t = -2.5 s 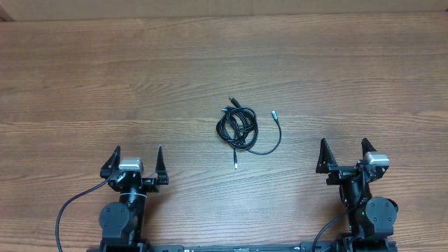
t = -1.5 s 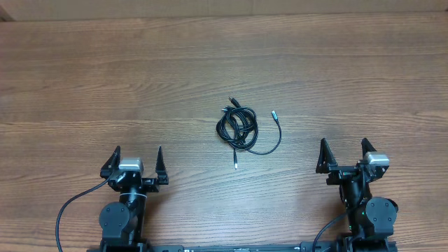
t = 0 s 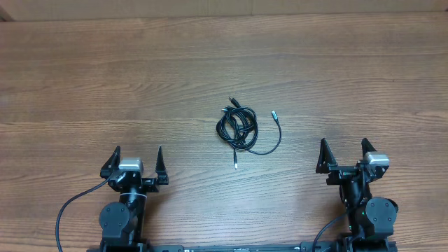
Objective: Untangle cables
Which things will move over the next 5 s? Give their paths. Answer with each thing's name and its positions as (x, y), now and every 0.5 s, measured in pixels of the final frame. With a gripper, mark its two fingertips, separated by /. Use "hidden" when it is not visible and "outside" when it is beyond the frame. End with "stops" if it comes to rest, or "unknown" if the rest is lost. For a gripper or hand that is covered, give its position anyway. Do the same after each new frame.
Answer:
robot's left gripper: (121, 147)/(159, 148) (122, 147)/(159, 148) (129, 148)/(165, 150) (129, 159)/(166, 163) (130, 155)/(170, 163) (143, 136)/(180, 142) (165, 121)/(199, 128) (186, 121)/(217, 126) (188, 133)/(222, 131) (191, 124)/(224, 119) (197, 133)/(229, 129)

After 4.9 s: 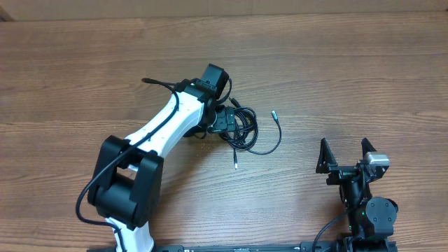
tangled black cable bundle: (242, 129) (242, 129) (240, 130) (236, 133) (237, 133) (247, 129) (253, 127) (251, 130) (250, 130) (253, 127) (257, 124)
robot's left gripper: (197, 131)/(228, 127) (199, 134)/(230, 130) (210, 134)/(220, 133) (215, 133)/(215, 133) (215, 130)/(216, 130) (229, 115)/(229, 115) (226, 119)/(226, 119) (223, 121)/(224, 121) (222, 123)/(222, 123) (224, 125)/(224, 125) (231, 118)/(232, 118)
robot's right gripper: (325, 141)/(362, 140) (325, 141)/(362, 140) (325, 141)/(362, 140) (325, 141)/(362, 140) (325, 141)/(362, 140) (325, 141)/(362, 140) (325, 141)/(362, 140) (320, 142)/(354, 140) (326, 144)/(360, 141) (329, 135)/(365, 135) (299, 129)/(324, 116)

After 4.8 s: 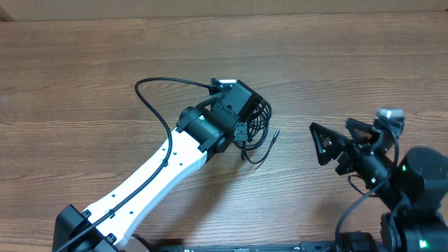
tangled black cable bundle: (254, 125) (262, 123) (269, 121) (274, 117) (279, 113) (278, 108) (287, 105) (291, 104) (288, 104) (284, 106) (280, 107)
robot's left gripper: (228, 121)/(229, 121) (232, 112)/(233, 112) (242, 116)/(243, 116) (245, 113)/(245, 113) (253, 99)/(253, 99) (253, 94)/(253, 94) (258, 94)/(258, 94) (263, 99)/(264, 99) (257, 98)/(257, 99) (253, 99)/(253, 99) (248, 107)/(248, 107)
robot's right gripper: (311, 125)/(342, 120) (294, 136)/(313, 116) (289, 122)/(301, 120) (287, 121)/(296, 121) (288, 122)/(295, 122) (288, 122)/(296, 123) (291, 120)/(297, 121) (294, 121)/(295, 121) stops

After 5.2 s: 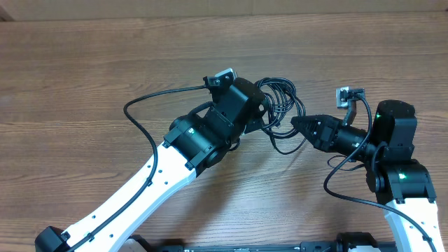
tangled black cable bundle: (279, 108) (274, 109) (275, 108) (275, 108) (268, 109) (257, 111) (253, 112) (251, 113) stops
robot's left gripper: (247, 108)/(248, 108) (243, 116)/(243, 115) (248, 110)/(248, 110) (253, 109)/(253, 109) (244, 116)/(244, 116) (233, 128)/(233, 128) (232, 128)/(232, 128) (229, 128)/(229, 128) (223, 125)/(223, 125) (218, 122)/(218, 122) (218, 122)/(218, 122)
robot's right gripper: (294, 121)/(294, 121) (291, 120)/(291, 120) (282, 122)/(282, 122) (279, 124)/(279, 124) (277, 126)/(277, 126) (277, 127)/(277, 127) (277, 127)/(277, 127) (279, 126)/(279, 126) (283, 125)/(283, 125) (287, 125)/(288, 125) (280, 122)/(295, 123)

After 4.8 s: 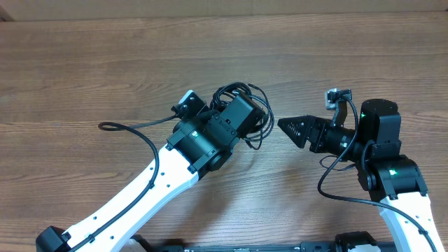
tangled black cable bundle: (244, 111) (255, 109) (272, 115) (273, 116) (274, 116) (276, 117) (272, 110) (268, 104) (265, 96) (261, 89) (268, 97)
robot's left gripper: (218, 123)/(218, 123) (227, 110)/(227, 110) (245, 106)/(245, 106) (242, 113)/(242, 113) (250, 109)/(251, 109) (251, 107)/(252, 107) (248, 105)/(248, 105) (241, 101)/(242, 101) (236, 95)/(237, 94) (238, 92)/(238, 92) (244, 96)/(244, 96)
robot's right gripper: (281, 123)/(295, 124) (278, 121)/(291, 121) (281, 124)/(288, 124) (281, 130)/(295, 129) (290, 128)/(295, 128) (291, 127)/(291, 127) (286, 127)/(286, 127) (285, 127)/(285, 127) (288, 127)/(288, 127) (285, 124)/(306, 127) (286, 124)/(306, 127)

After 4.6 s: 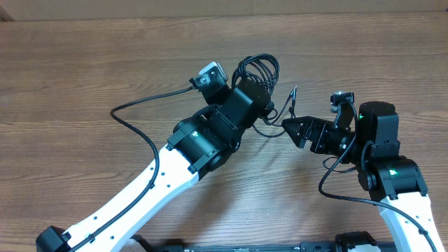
tangled black cable bundle: (260, 87) (270, 99) (279, 113) (288, 126) (294, 133) (295, 132) (299, 132) (303, 128) (304, 122) (303, 115) (299, 115)
robot's left gripper: (238, 92)/(238, 92) (245, 97)/(245, 97) (268, 107)/(269, 107) (276, 115)/(276, 115) (281, 115)/(281, 115) (273, 109)/(289, 119) (261, 106)/(292, 125) (242, 113)/(273, 122) (253, 120)/(289, 117) (268, 135)/(290, 119) (273, 133)/(285, 121)
robot's right gripper: (285, 124)/(306, 127) (285, 125)/(306, 126) (285, 127)/(310, 125) (287, 127)/(307, 125) (290, 128)/(296, 126) (292, 128)/(293, 128) (299, 129)/(299, 129) (302, 127)/(302, 127) (306, 115)/(306, 115) (303, 109)/(303, 109) (299, 111)/(299, 111)

